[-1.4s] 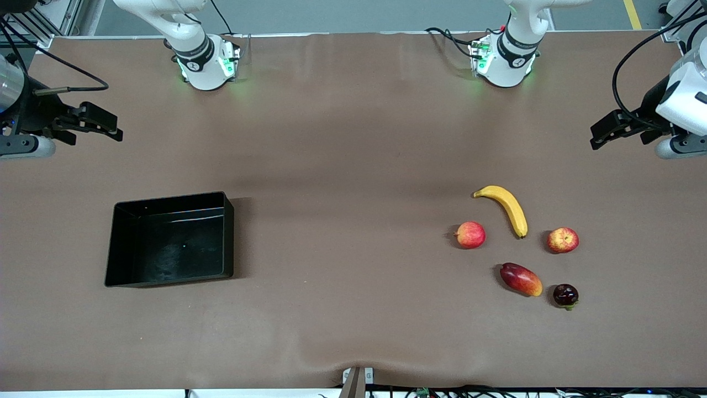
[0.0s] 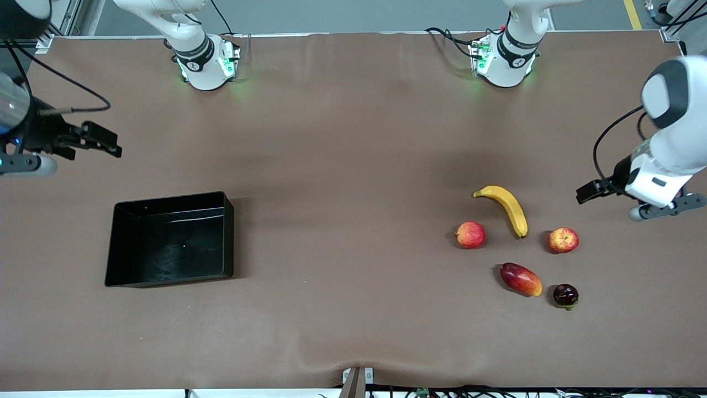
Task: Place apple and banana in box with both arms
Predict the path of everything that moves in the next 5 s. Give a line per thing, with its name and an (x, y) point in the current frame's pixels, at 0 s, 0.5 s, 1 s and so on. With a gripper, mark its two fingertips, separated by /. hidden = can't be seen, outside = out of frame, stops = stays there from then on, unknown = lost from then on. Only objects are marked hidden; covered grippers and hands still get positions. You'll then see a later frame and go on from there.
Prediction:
black box: (171, 239) (171, 239) (171, 239) (171, 239) (171, 239) (172, 236) (182, 227) (221, 226) (296, 213) (361, 198) (390, 187)
red-yellow apple: (563, 240) (563, 240) (563, 240) (565, 239) (570, 237) (579, 234) (592, 229) (578, 229) (551, 226) (508, 218) (467, 208)
robot's left gripper: (581, 200)/(616, 192) (568, 227)/(597, 219) (559, 239)/(586, 230) (553, 244)/(579, 235) (553, 245)/(574, 239) (568, 237)/(590, 231) (582, 233)/(607, 227) (573, 232)/(599, 227) (542, 230)/(567, 223) (494, 225)/(518, 214) (458, 215)/(479, 201)
robot's right gripper: (76, 155)/(119, 153) (80, 197)/(121, 197) (98, 227)/(132, 229) (102, 237)/(134, 234) (107, 238)/(136, 230) (119, 236)/(135, 230) (116, 240)/(118, 240) (134, 235)/(136, 234) (237, 210)/(239, 210) (309, 190)/(310, 190) (336, 179)/(337, 179)

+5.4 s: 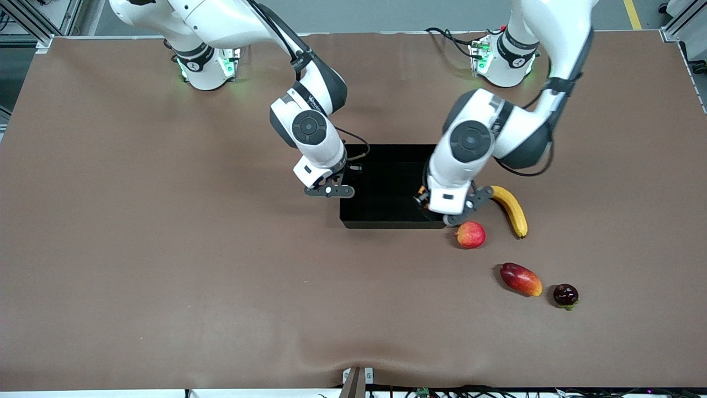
red-yellow apple: (431, 193) (420, 172) (421, 171) hidden (423, 169) stops
yellow banana: (507, 207) (507, 207) (507, 207) (507, 207) (507, 207) (507, 207) (506, 208) (504, 210) (503, 202) (467, 190) (417, 182)
robot's left gripper: (422, 202)/(441, 188) (408, 175)/(425, 162) (414, 173)/(431, 161) (406, 184)/(430, 169) (438, 200)/(467, 182) (509, 215)/(536, 197) (508, 218)/(531, 201) (504, 216)/(514, 209) (505, 214)/(515, 207) (471, 198)/(482, 191) (407, 185)/(418, 180)
robot's right gripper: (336, 179)/(351, 179) (301, 187)/(332, 187) (225, 194)/(259, 189) (155, 193)/(190, 188) (101, 162)/(142, 159) (67, 148)/(111, 145) (74, 140)/(121, 135) (77, 143)/(123, 137) (83, 155)/(125, 151) (72, 144)/(116, 140) (73, 137)/(117, 133)

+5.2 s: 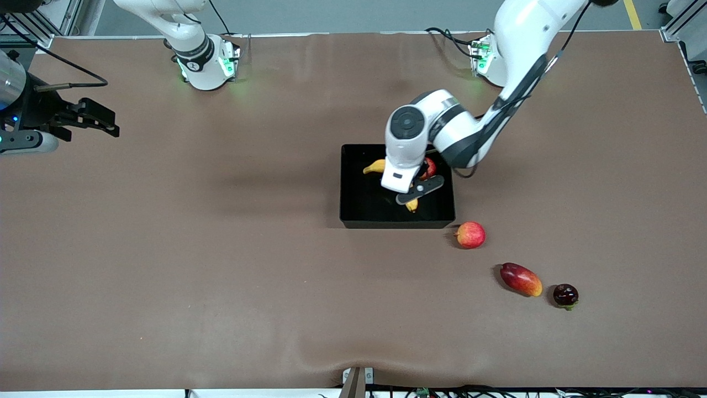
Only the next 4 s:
yellow banana: (399, 180) (390, 188) stops
robot's left gripper: (398, 187)/(409, 182) (388, 196)/(401, 190) (399, 218)/(427, 204) (482, 225)/(515, 207) (564, 217)/(606, 204) (594, 174)/(640, 165) (609, 157)/(655, 151) (605, 137)/(653, 132) (600, 132)/(647, 128)
robot's right gripper: (72, 137)/(117, 133) (61, 133)/(105, 130) (55, 132)/(99, 129) (49, 134)/(93, 132) stops

